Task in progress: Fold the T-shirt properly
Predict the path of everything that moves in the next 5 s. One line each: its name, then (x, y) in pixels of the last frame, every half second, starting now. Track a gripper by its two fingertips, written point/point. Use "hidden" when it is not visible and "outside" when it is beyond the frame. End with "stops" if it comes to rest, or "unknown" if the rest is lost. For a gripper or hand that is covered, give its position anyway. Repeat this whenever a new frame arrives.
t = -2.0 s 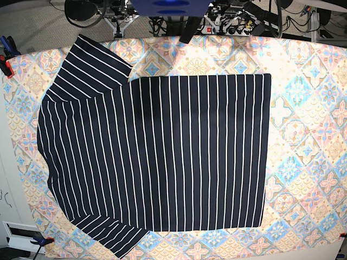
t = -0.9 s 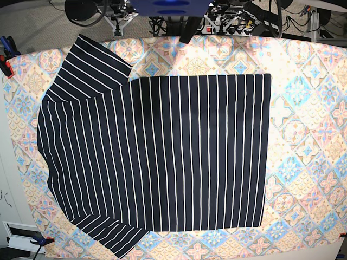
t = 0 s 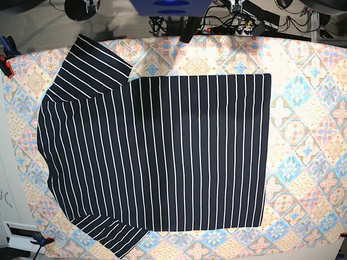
robot's left gripper: outside outside (233, 14)/(233, 14) (243, 45)/(242, 45) (253, 68)/(253, 68) (252, 66)/(250, 71) (245, 70)/(244, 75) (242, 80)/(241, 86) (241, 81)/(241, 81) stops
robot's right gripper: outside outside (60, 5)/(60, 5) (50, 17)/(50, 17) (50, 19)/(50, 19) (50, 21)/(50, 21) (50, 23)/(50, 23) (50, 23)/(50, 23) (74, 39)/(65, 39) (78, 59)/(69, 59) (71, 57)/(61, 56)

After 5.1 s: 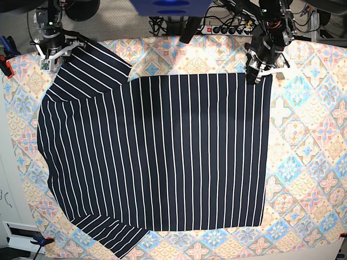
navy T-shirt with white stripes: (151, 149) (151, 149) (152, 148) (153, 141) (153, 135) (153, 138) (156, 153) (158, 162) stops
robot's left gripper: (243, 79)/(243, 80) (243, 79)/(243, 79) (243, 79)/(243, 79) (247, 61)/(247, 61) (248, 61)/(248, 61) (262, 96)/(262, 96) (261, 119)/(261, 119) (262, 131)/(262, 131) (263, 134)/(263, 134) (263, 128)/(256, 138) (269, 105)/(264, 115)
robot's right gripper: (70, 57)/(61, 55) (85, 56)/(76, 57) (83, 55)/(83, 55) (78, 34)/(78, 34) (72, 40)/(72, 40) (72, 74)/(71, 74) (68, 115)/(68, 115) (58, 139)/(58, 139) (68, 159)/(68, 159) (66, 149)/(57, 150) (68, 107)/(60, 108)

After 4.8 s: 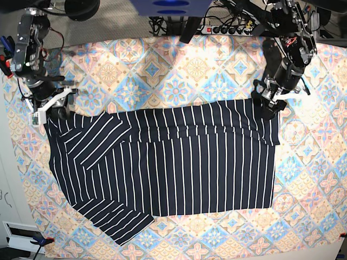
navy T-shirt with white stripes: (159, 163) (159, 163) (159, 163) (159, 163) (159, 163) (159, 163) (159, 161) (158, 148) (156, 124) (157, 113) (157, 111)
robot's left gripper: (264, 109)/(256, 119) (262, 92)/(258, 103) (255, 103)/(253, 115) (251, 112)/(251, 113) (251, 110)/(250, 111) (251, 110)/(251, 111) (251, 108)/(250, 109) (254, 94)/(254, 95) (258, 72)/(258, 72) (259, 56)/(259, 56) (259, 56)/(259, 57)
robot's right gripper: (68, 115)/(60, 115) (70, 104)/(62, 104) (73, 101)/(65, 101) (65, 106)/(58, 101) (69, 115)/(63, 109) (71, 112)/(66, 105) (71, 119)/(69, 116) (63, 100)/(63, 99) (53, 67)/(52, 66) (48, 66)/(48, 65) (49, 61)/(49, 60)

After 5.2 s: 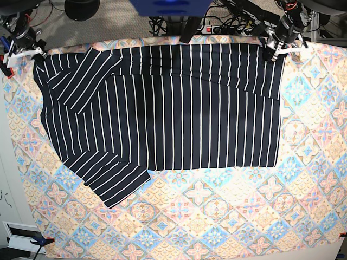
robot's left gripper: (261, 55)/(260, 59) (268, 49)/(265, 56) (269, 41)/(265, 48) (276, 69)/(271, 76) (289, 111)/(283, 118) (289, 133)/(284, 141) (273, 139)/(267, 147) (267, 138)/(261, 145) (247, 141)/(247, 142) (254, 135)/(254, 135) (259, 129)/(259, 130)
robot's right gripper: (47, 58)/(45, 55) (42, 60)/(37, 56) (36, 57)/(31, 52) (23, 75)/(17, 71) (39, 121)/(32, 120) (56, 142)/(47, 142) (59, 142)/(51, 142) (60, 142)/(51, 142) (59, 142)/(51, 142) (63, 159)/(55, 159) (70, 158)/(58, 160)

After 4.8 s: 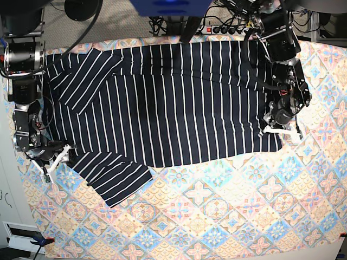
robot's right gripper: (71, 157)/(60, 159) (72, 151)/(60, 153) (72, 145)/(59, 146) (77, 141)/(75, 142) (75, 149)/(70, 151) (79, 149)/(64, 156) (80, 142)/(64, 148) (94, 142)/(88, 145) (92, 134)/(91, 134) (83, 123)/(82, 123) (71, 143)/(65, 147)

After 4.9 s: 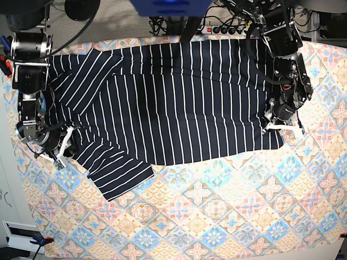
navy T-shirt with white stripes: (159, 104) (159, 105) (159, 104) (159, 104) (159, 104) (159, 104) (158, 98) (154, 87) (149, 80) (148, 78) (146, 76)
robot's left gripper: (259, 126)/(259, 127) (260, 126)/(259, 126) (260, 126)/(259, 126) (260, 126)/(259, 126) (260, 126)/(259, 127) (262, 129)/(261, 129) (265, 123)/(265, 124) (270, 108)/(270, 108) (266, 74)/(266, 74) (270, 85)/(269, 85) (264, 61)/(263, 62)
robot's right gripper: (71, 147)/(68, 148) (74, 145)/(62, 150) (83, 143)/(71, 147) (78, 144)/(76, 145) (77, 149)/(76, 150) (75, 150)/(74, 151) (53, 141)/(52, 142) (39, 120)/(38, 120) (45, 98)/(44, 99) (37, 103)/(36, 104) (38, 96)/(37, 97)

